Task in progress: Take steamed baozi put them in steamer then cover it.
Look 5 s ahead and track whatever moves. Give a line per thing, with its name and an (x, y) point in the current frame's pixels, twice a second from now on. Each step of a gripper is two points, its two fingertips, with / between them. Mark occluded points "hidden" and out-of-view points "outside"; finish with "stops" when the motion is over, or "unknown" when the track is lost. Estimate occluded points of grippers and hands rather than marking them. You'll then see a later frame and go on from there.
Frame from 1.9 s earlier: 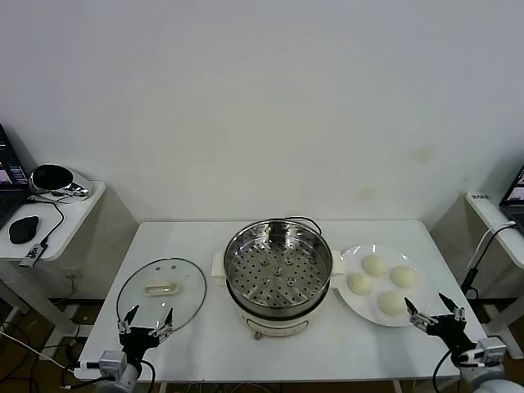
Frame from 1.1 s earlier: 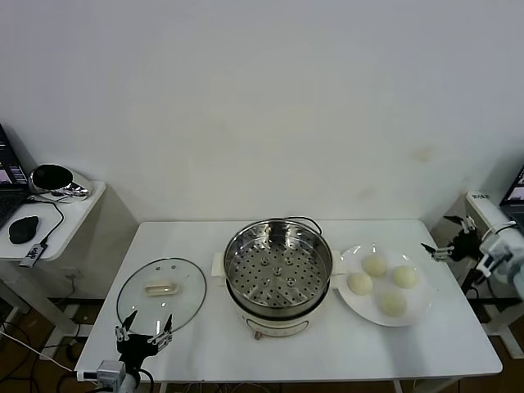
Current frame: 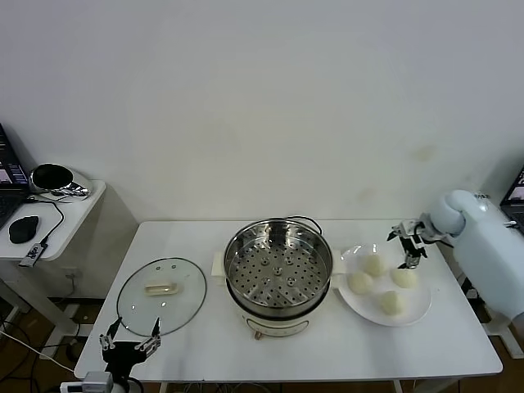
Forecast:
white baozi: (374, 264) (374, 264) (374, 264) (374, 264) (376, 264) (377, 260) (357, 218) (320, 200) (289, 207) (276, 224) (274, 238)
left gripper: (121, 317)/(159, 317) (124, 320)/(161, 320) (127, 322)/(163, 323) (129, 325)/(165, 327) (129, 323)/(165, 325) (129, 322)/(165, 323) (128, 319)/(164, 321) stops
right gripper: (398, 268)/(387, 240) (392, 271)/(382, 244) (387, 274)/(377, 248) (382, 278)/(373, 252) (378, 276)/(373, 255) (379, 268)/(375, 251) (359, 227)/(356, 209) (327, 207)/(318, 190) (300, 208)/(283, 198) (288, 223)/(269, 216) (287, 238)/(266, 231)

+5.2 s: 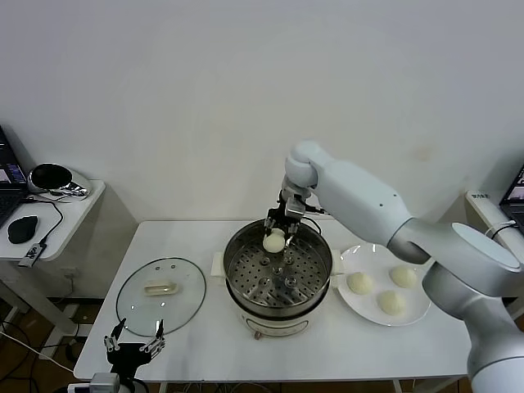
white baozi: (359, 283) (359, 283) (359, 283) (359, 283) (359, 283) (359, 283) (359, 283) (359, 283) (360, 283) (360, 281) (366, 251)
left gripper: (126, 318)/(162, 319) (127, 319)/(163, 320) (129, 320)/(165, 321) (133, 320)/(169, 322) (138, 322)/(175, 324) (139, 324)/(175, 328) (138, 327)/(174, 331) (138, 330)/(174, 333) (139, 330)/(175, 334) (139, 329)/(175, 332) (138, 321)/(173, 323)
right gripper: (287, 243)/(267, 235) (288, 244)/(261, 230) (292, 239)/(261, 221) (323, 229)/(298, 207) (370, 244)/(358, 214) (369, 271)/(360, 242) (365, 286)/(356, 258) (363, 292)/(355, 265) (363, 293)/(356, 268) (363, 290)/(359, 270) (369, 260)/(365, 239)

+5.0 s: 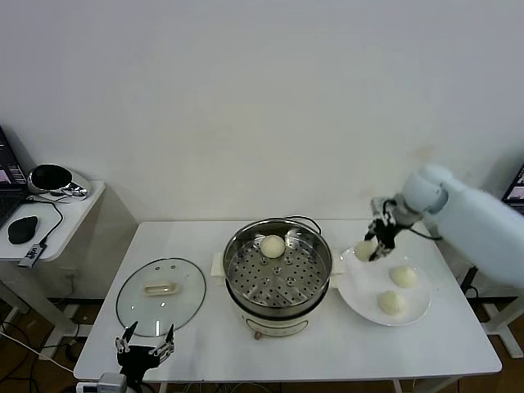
white baozi: (366, 251) (331, 238) (298, 241) (266, 252) (246, 261) (246, 265) (245, 269) stops
left gripper: (138, 321)/(173, 323) (130, 314)/(166, 316) (126, 309)/(164, 311) (126, 306)/(164, 306) (126, 304)/(165, 305) (129, 306)/(166, 307) (132, 307)/(168, 310) (134, 313)/(171, 316) (134, 319)/(171, 320) (134, 321)/(171, 323) (134, 323)/(172, 325)
right gripper: (369, 260)/(365, 239) (336, 249)/(331, 227) (303, 251)/(297, 229) (270, 262)/(265, 240) (263, 266)/(256, 243) (293, 257)/(284, 231) (324, 248)/(311, 219) (376, 271)/(362, 240) (402, 300)/(388, 270) (404, 311)/(391, 283) (401, 312)/(390, 286)

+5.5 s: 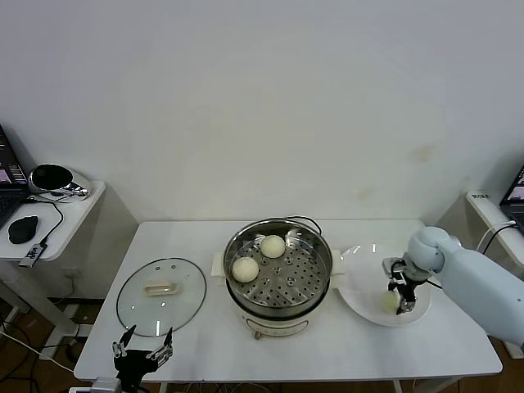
white baozi: (392, 303) (387, 277) (356, 237) (314, 235) (287, 264) (278, 286) stops
left gripper: (135, 325)/(172, 327) (135, 318)/(171, 320) (128, 314)/(165, 315) (123, 313)/(161, 312) (123, 311)/(161, 310) (124, 310)/(162, 309) (125, 310)/(163, 309) (128, 309)/(166, 309) (133, 307)/(170, 308) (135, 311)/(172, 312) (136, 315)/(173, 317)
right gripper: (397, 314)/(389, 289) (391, 285)/(385, 266) (363, 244)/(353, 226) (324, 238)/(307, 226) (298, 260)/(278, 258) (289, 279)/(267, 281) (295, 283)/(265, 286) (318, 272)/(287, 264) (351, 254)/(326, 230) (386, 256)/(372, 227) (404, 273)/(395, 245)

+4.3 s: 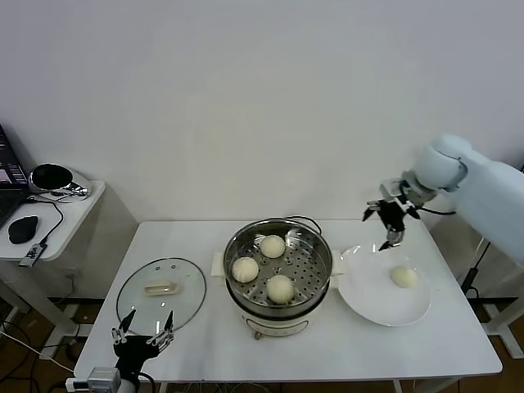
white baozi: (404, 276) (404, 276) (404, 276) (404, 276) (404, 276) (403, 274) (404, 263) (356, 237) (324, 227) (315, 241) (306, 255)
left gripper: (135, 309)/(172, 310) (136, 314)/(173, 315) (136, 316)/(173, 318) (137, 318)/(173, 320) (138, 321)/(174, 322) (140, 321)/(176, 323) (142, 317)/(178, 318) (136, 305)/(173, 306) (132, 298)/(169, 299) stops
right gripper: (379, 250)/(363, 220) (397, 266)/(386, 238) (409, 280)/(400, 253) (410, 286)/(401, 260) (409, 289)/(400, 263) (406, 285)/(400, 263) (405, 272)/(401, 253) (360, 247)/(354, 226) (329, 237)/(322, 216) (319, 251)/(313, 229) (310, 265)/(303, 243)

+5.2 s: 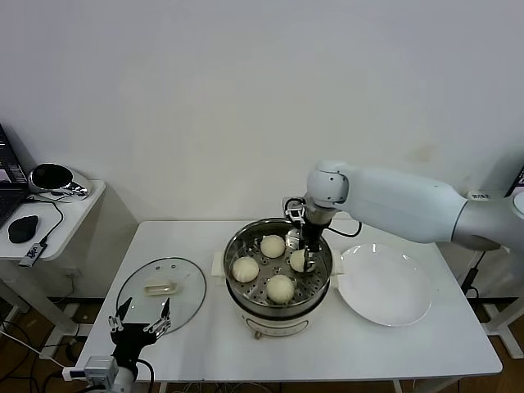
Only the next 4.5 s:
left gripper: (131, 297)/(169, 297) (133, 299)/(169, 298) (131, 303)/(168, 303) (134, 302)/(170, 302) (129, 293)/(165, 296) (127, 276)/(155, 290) (143, 269)/(155, 289) (147, 271)/(154, 291) (147, 266)/(154, 289) (147, 261)/(154, 287)
right gripper: (306, 271)/(300, 248) (314, 262)/(305, 234) (319, 213)/(322, 184) (344, 176)/(369, 153) (389, 206)/(422, 202) (401, 249)/(434, 252) (404, 261)/(437, 265) (405, 265)/(438, 270) stops

